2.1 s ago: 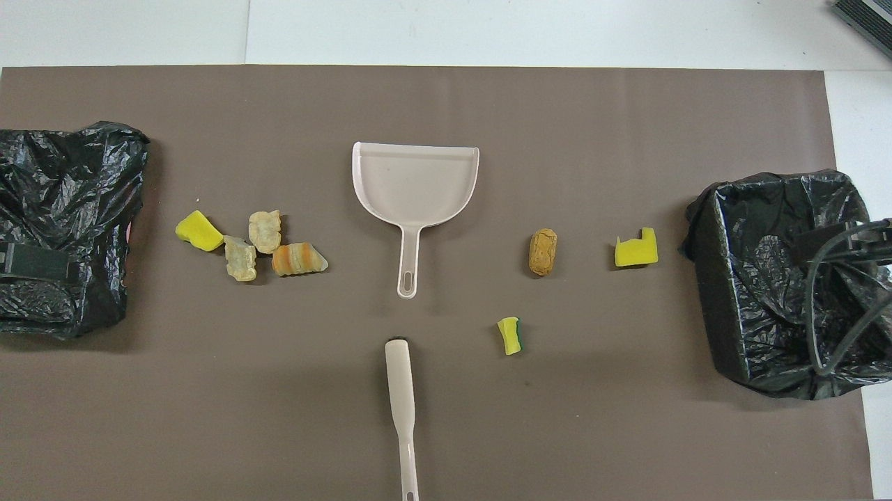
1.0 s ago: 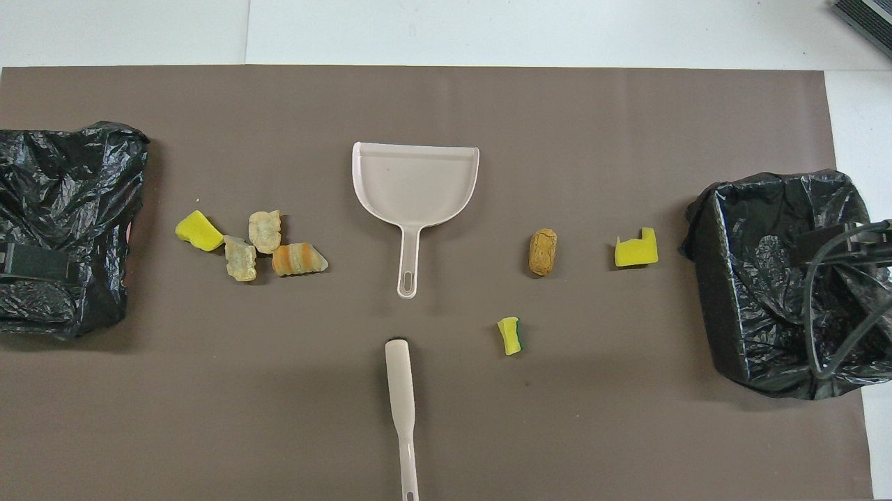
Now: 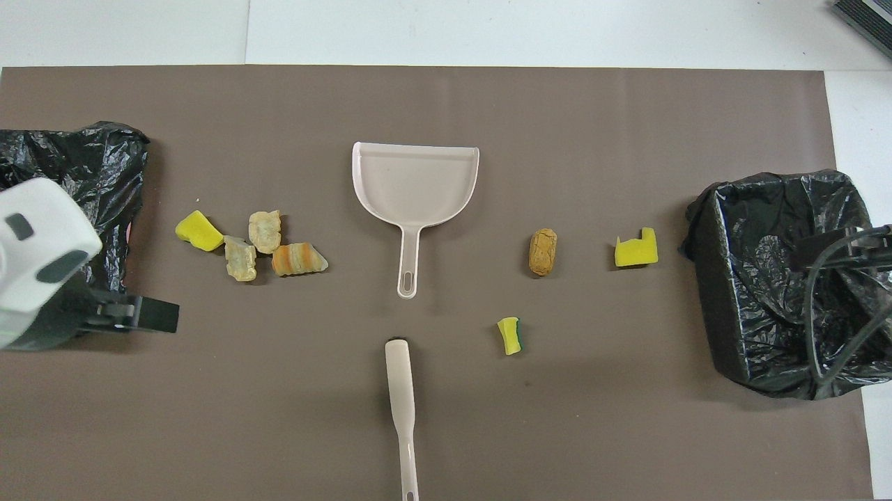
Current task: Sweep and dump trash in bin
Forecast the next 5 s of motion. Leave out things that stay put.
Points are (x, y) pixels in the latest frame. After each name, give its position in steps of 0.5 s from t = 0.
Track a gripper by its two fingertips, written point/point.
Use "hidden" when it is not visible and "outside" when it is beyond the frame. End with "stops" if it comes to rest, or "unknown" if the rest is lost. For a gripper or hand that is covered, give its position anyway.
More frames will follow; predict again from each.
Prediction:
beige hand brush: (403, 415) (403, 415) (403, 415) (403, 415) (403, 415) (402, 416) (391, 416) (331, 401) (211, 352) (126, 285) (120, 278)
robot's left gripper: (173, 324)/(92, 320) (317, 429)/(242, 430) (382, 423)/(318, 427) (427, 430)/(372, 434) (441, 468)/(386, 472) (435, 469)/(389, 473) (406, 480)/(391, 480) (344, 464)/(327, 464) (198, 422)/(179, 423) (125, 346)/(107, 349) (127, 344)/(109, 347)
robot's right gripper: (877, 261)/(796, 261) (877, 261)/(796, 261) (877, 261)/(796, 261) (877, 261)/(796, 261) (877, 261)/(796, 261) (877, 261)/(796, 262) (821, 247)/(743, 253) (673, 215)/(606, 213) (527, 220)/(468, 212) (442, 262)/(391, 252) (434, 257)/(395, 250)

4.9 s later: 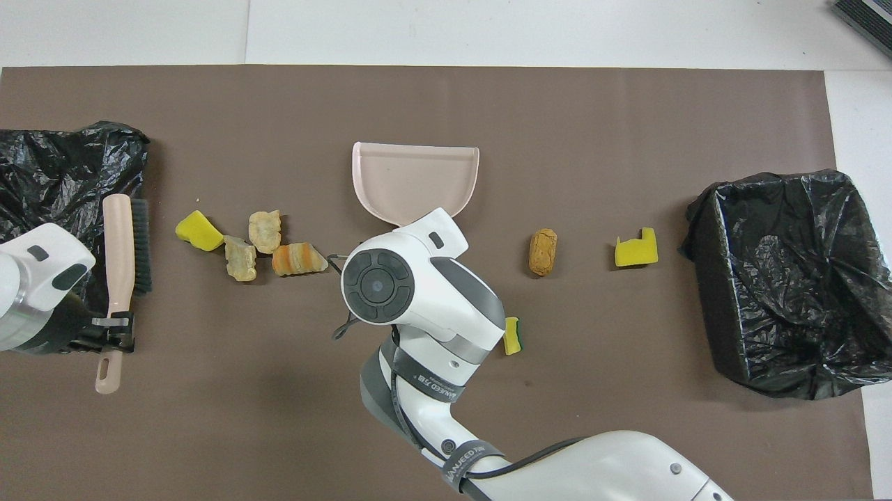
pale pink dustpan: (414, 195) (414, 195) (410, 189) (419, 204) (434, 228) (451, 249) (444, 258) stops
beige hand brush: (120, 278) (120, 278) (110, 280) (129, 291) (147, 294) (168, 280) (199, 277) (256, 289) (313, 304) (336, 309) (300, 301)
yellow sponge wedge: (199, 231) (199, 231) (199, 231) (199, 231) (199, 231) (199, 231) (214, 235) (273, 249) (311, 257) (325, 261) (325, 266)
pale rounded bread piece: (265, 231) (265, 231) (265, 231) (265, 231) (265, 231) (265, 231) (269, 230) (295, 224) (325, 221) (337, 219) (336, 218)
pale angular bread piece: (240, 259) (240, 259) (240, 259) (240, 259) (240, 259) (240, 259) (247, 261) (289, 271) (335, 281) (353, 288) (347, 294)
orange striped croissant piece: (298, 259) (298, 259) (298, 259) (298, 259) (298, 259) (298, 259) (302, 259) (325, 258) (355, 258) (368, 259) (366, 259)
robot's left gripper: (127, 344)/(108, 347) (126, 345)/(107, 347) (118, 345)/(100, 348) (138, 348)/(121, 352) (160, 350)/(144, 355) (184, 334)/(168, 338) (209, 332)/(193, 334) (269, 342)/(254, 344) (324, 356)/(309, 358) (372, 371)/(357, 372) (306, 345)/(290, 350)
robot's right gripper: (434, 256)/(393, 249) (428, 259)/(400, 256) (423, 252)/(405, 252) (467, 242)/(450, 252) (513, 243)/(505, 260) (532, 242)/(530, 261) (513, 250)/(512, 268) stops

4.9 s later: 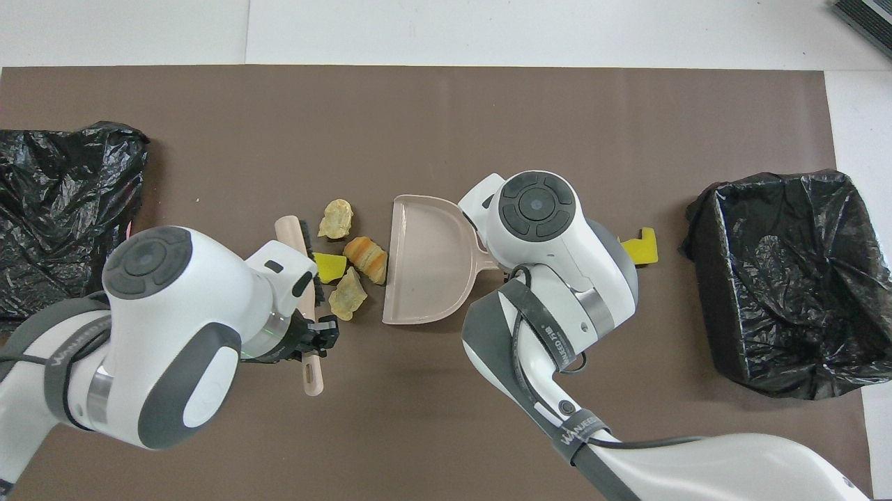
beige hand brush: (302, 296) (293, 314) (338, 319) (364, 310) (372, 309) (337, 304) (276, 259) (282, 264) (342, 281) (374, 292) (371, 291)
yellow sponge wedge: (326, 266) (322, 266) (357, 259) (388, 253) (403, 251) (366, 264) (344, 283) (344, 283) (376, 295) (404, 304) (403, 302)
pale rounded bread piece: (336, 218) (336, 218) (337, 218) (337, 218) (337, 218) (337, 218) (337, 218) (337, 218) (364, 217) (387, 215) (395, 218)
pale angular bread piece: (347, 294) (347, 294) (371, 295) (397, 290) (409, 290) (390, 303) (382, 302) (382, 302) (414, 307) (441, 295) (446, 292)
orange striped croissant piece: (367, 259) (364, 259) (391, 255) (422, 253) (440, 252) stops
robot's left gripper: (322, 350)/(307, 354) (310, 362)/(296, 367) (357, 368)/(343, 371) (390, 364)/(375, 366) (390, 355)/(375, 356) (345, 369)/(329, 370) (279, 318)/(263, 319) (285, 313)/(270, 316) (359, 331)/(345, 333) (394, 346)/(379, 348) (387, 344)/(372, 346)

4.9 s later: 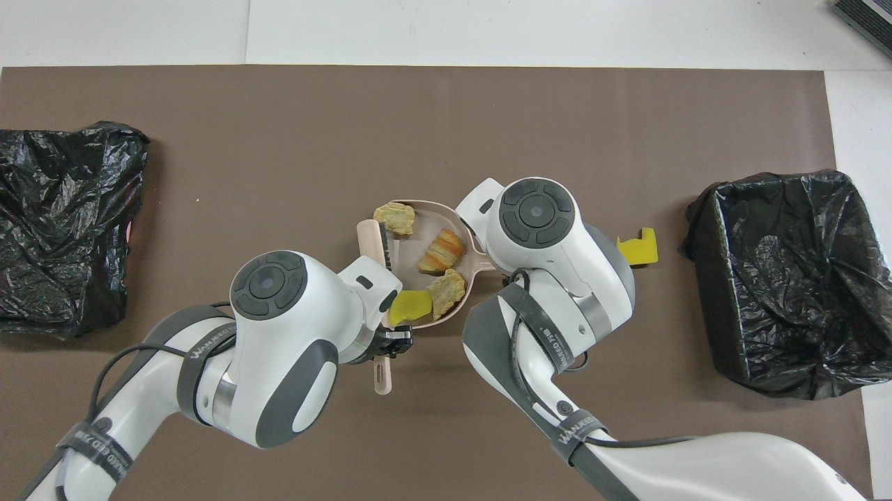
pale pink dustpan: (435, 263) (435, 266) (435, 267) (435, 268) (435, 269) (435, 269) (446, 259) (485, 227) (562, 220) (684, 223) (828, 245)
beige hand brush: (378, 295) (350, 276) (363, 280) (379, 327) (381, 367) (363, 394) (333, 392) (327, 357) (379, 355) (408, 364) (407, 369)
yellow sponge wedge: (408, 306) (385, 289) (400, 294) (410, 304) (415, 310) (415, 310) (426, 301) (464, 269) (541, 264) (660, 271) (800, 296)
pale rounded bread piece: (394, 217) (395, 219) (396, 220) (395, 223) (394, 224) (394, 224) (404, 215) (439, 181) (510, 173) (621, 176) (759, 196)
pale angular bread piece: (446, 292) (446, 293) (446, 294) (449, 286) (450, 283) (450, 283) (461, 273) (501, 241) (576, 235) (698, 238) (843, 262)
orange striped croissant piece: (442, 252) (443, 254) (443, 255) (443, 249) (443, 246) (443, 246) (453, 236) (491, 203) (562, 195) (677, 194) (817, 215)
robot's left gripper: (392, 350)/(377, 352) (363, 326)/(348, 330) (384, 339)/(369, 342) (401, 386)/(387, 388) (391, 423)/(375, 424) (376, 456)/(360, 457) (334, 457)/(316, 459) (338, 416)/(321, 419) (401, 409)/(385, 411) (428, 422)/(413, 423) (423, 421)/(408, 423)
robot's right gripper: (509, 252)/(509, 270) (511, 255)/(511, 272) (511, 255)/(511, 272) (511, 255)/(511, 273) (511, 257)/(512, 274) (512, 257)/(512, 274) (513, 252)/(513, 269) (567, 209)/(569, 227) (644, 195)/(646, 213) (772, 187)/(777, 208) outside

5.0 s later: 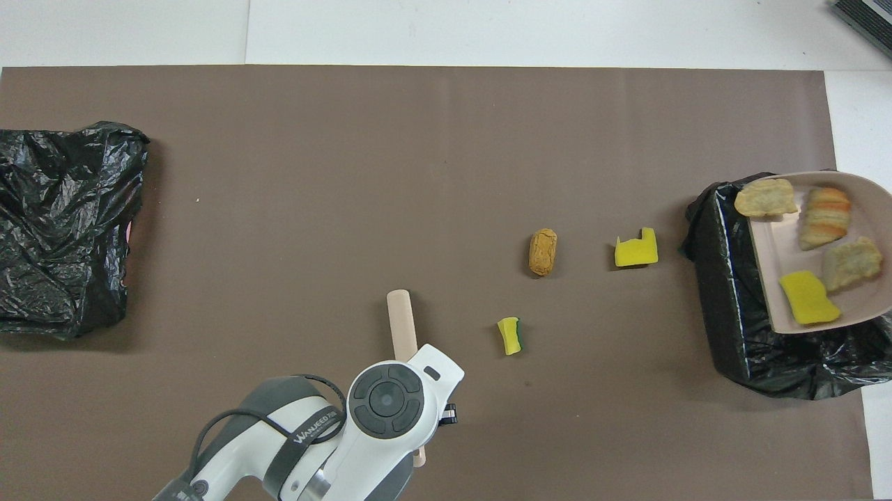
pale pink dustpan: (836, 246) (868, 270) (891, 284) (873, 266) (770, 231) (655, 192) (553, 179) (471, 184) (425, 195) stops
yellow sponge wedge: (808, 298) (818, 318) (828, 331) (838, 326) hidden hidden (842, 326) (842, 326) (842, 326) (842, 326) hidden
pale rounded bread piece: (767, 198) (767, 241) (768, 274) (769, 276) hidden (769, 276) hidden (769, 276) (769, 276) (769, 276) hidden
pale angular bread piece: (852, 264) (825, 283) (807, 296) (810, 295) hidden (810, 295) hidden (810, 295) (810, 295) (810, 295) hidden
orange striped croissant piece: (825, 217) (776, 239) (739, 256) (739, 256) (739, 256) (739, 256) hidden (739, 256) (739, 256) hidden hidden
robot's left gripper: (423, 421)/(408, 423) (424, 419)/(409, 421) (438, 415)/(394, 421) (405, 363)/(352, 376) (311, 326)/(249, 335) (202, 320)/(136, 322) (135, 312)/(63, 313) (117, 247)/(43, 248) (138, 208)/(65, 208) (215, 191)/(146, 190) (340, 196)/(276, 201)
robot's right gripper: outside outside outside outside (886, 252)/(877, 274) (737, 244)/(720, 258) (592, 241)/(574, 247) (469, 258)/(451, 259) (459, 239)/(421, 238) (586, 194)/(526, 207) (727, 171)/(662, 194)

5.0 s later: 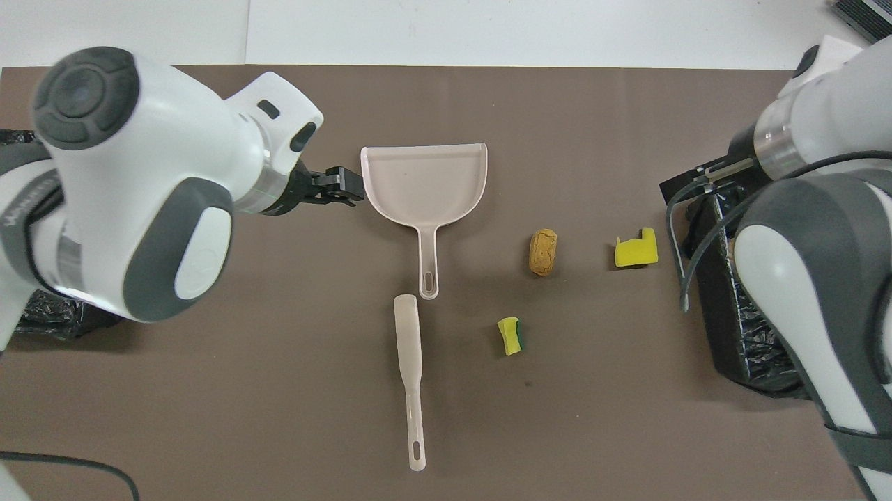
pale pink dustpan: (425, 195) (425, 195) (425, 195) (425, 195) (425, 195) (408, 186) (348, 177) (294, 184) (265, 211) (251, 233) (243, 241)
robot's left gripper: (348, 197)/(285, 202) (426, 221)/(369, 226) (451, 264)/(399, 268) (459, 267)/(407, 269) (442, 268)/(418, 269) (411, 265)/(394, 264) (341, 254)/(323, 247) (217, 252)/(200, 240) (165, 259)/(157, 243) (143, 276)/(139, 258) (135, 275)/(132, 257)
robot's right gripper: (734, 171)/(668, 193) (777, 185)/(707, 205) (814, 209)/(741, 217) (848, 236)/(772, 236) (843, 255)/(769, 253) (823, 249)/(749, 250) (709, 281)/(640, 286) (578, 316)/(512, 310) (447, 361)/(390, 349) (439, 406)/(387, 394) (437, 423)/(389, 416)

